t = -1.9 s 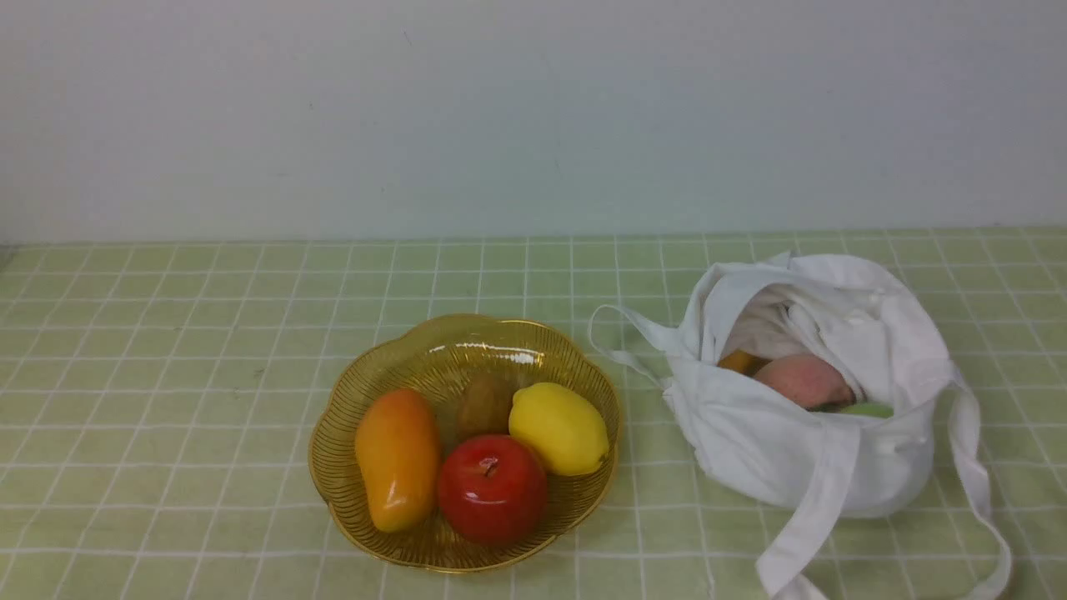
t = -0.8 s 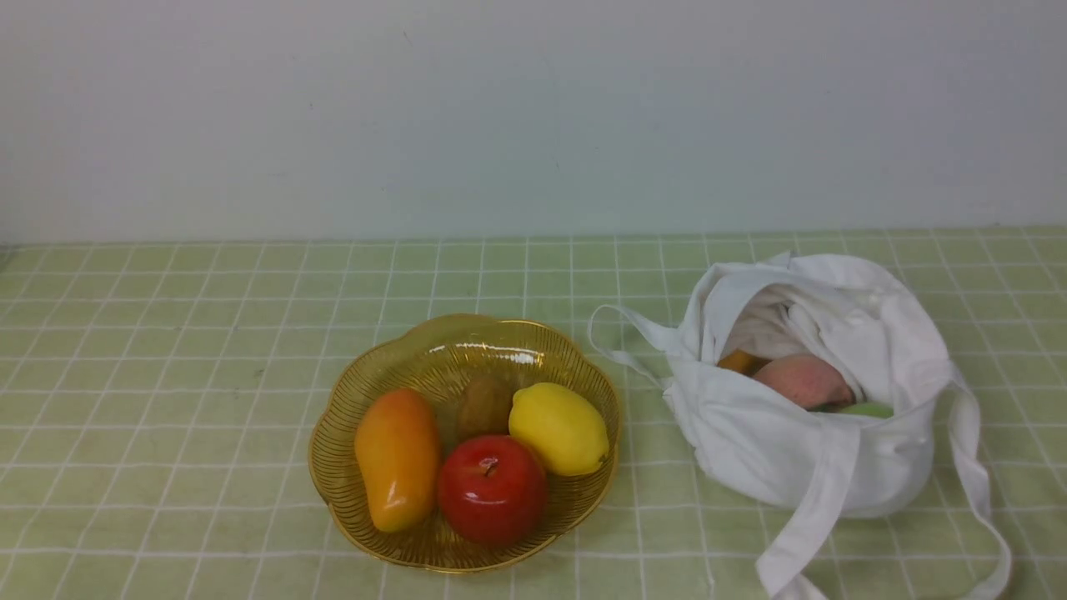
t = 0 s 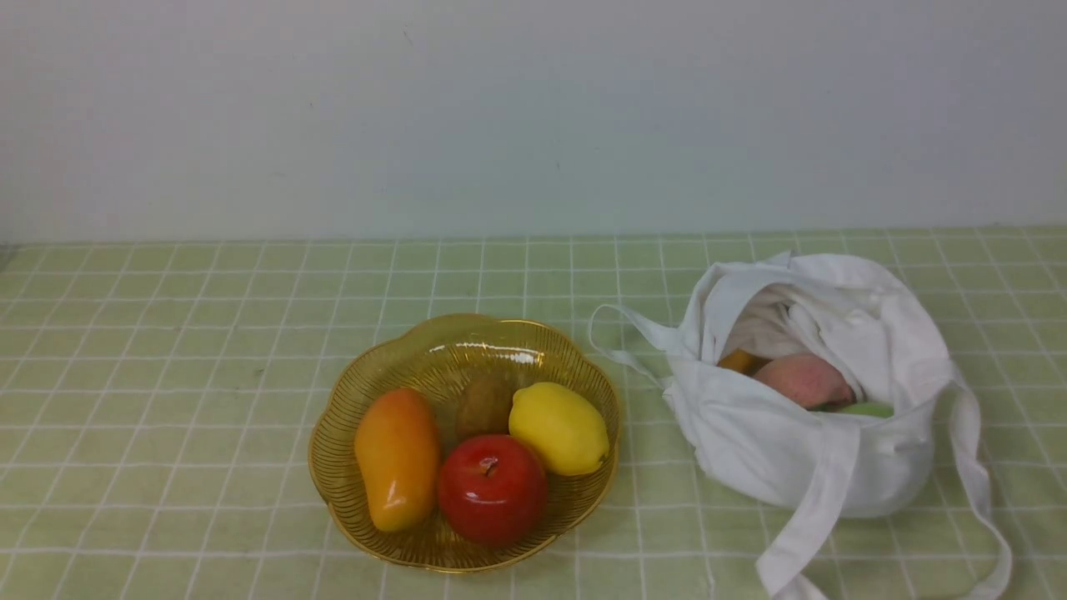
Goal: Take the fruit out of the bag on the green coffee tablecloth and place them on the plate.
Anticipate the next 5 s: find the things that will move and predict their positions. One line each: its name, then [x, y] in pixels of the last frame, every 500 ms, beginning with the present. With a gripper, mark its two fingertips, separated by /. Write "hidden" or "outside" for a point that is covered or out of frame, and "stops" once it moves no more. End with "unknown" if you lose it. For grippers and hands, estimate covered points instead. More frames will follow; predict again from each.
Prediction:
pink peach: [800, 388] [800, 388] [800, 388] [800, 390] [802, 396] [807, 357] [800, 360] [777, 390] [764, 392] [754, 393] [729, 293]
white cloth bag: [814, 390] [814, 390] [814, 390] [814, 391] [814, 394] [833, 365] [834, 367] [830, 383] [827, 385] [824, 387] [837, 382]
yellow-orange banana: [747, 383] [747, 383] [747, 383] [747, 384] [749, 388] [771, 388] [777, 410] hidden hidden hidden [777, 388]
green fruit: [862, 427] [862, 427] [862, 427] [862, 427] [864, 430] [879, 402] [879, 405] [879, 423] [874, 425] [870, 425] [890, 418]
robot's right gripper: outside [1055, 363]/[1055, 363] [859, 318]/[861, 318] [791, 345]/[848, 358] [771, 380]/[844, 400] [791, 340]/[855, 353] [786, 336]/[850, 349] [761, 373]/[821, 388] [740, 376]/[812, 399] [734, 380]/[791, 400] [739, 274]/[797, 297]

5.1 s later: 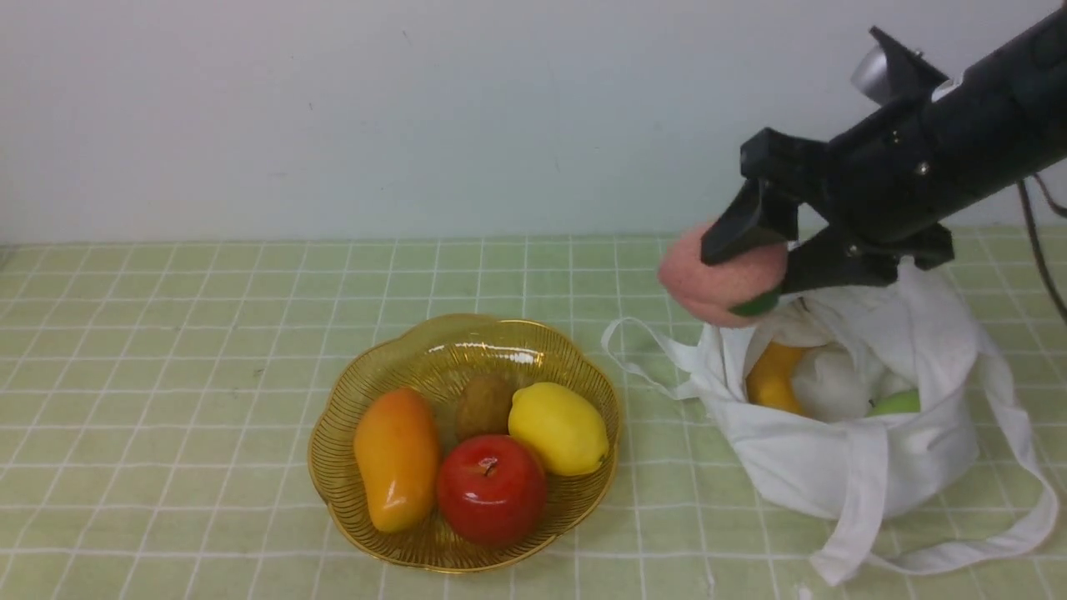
pink peach: [724, 273] [509, 270] [448, 273] [462, 337] [452, 353] stops
robot's right gripper: [715, 255]/[771, 280] [501, 269]/[554, 273] [438, 281]/[486, 275] [445, 346]/[495, 334] [451, 340]/[514, 323] [716, 106]/[716, 106] outside outside outside outside outside

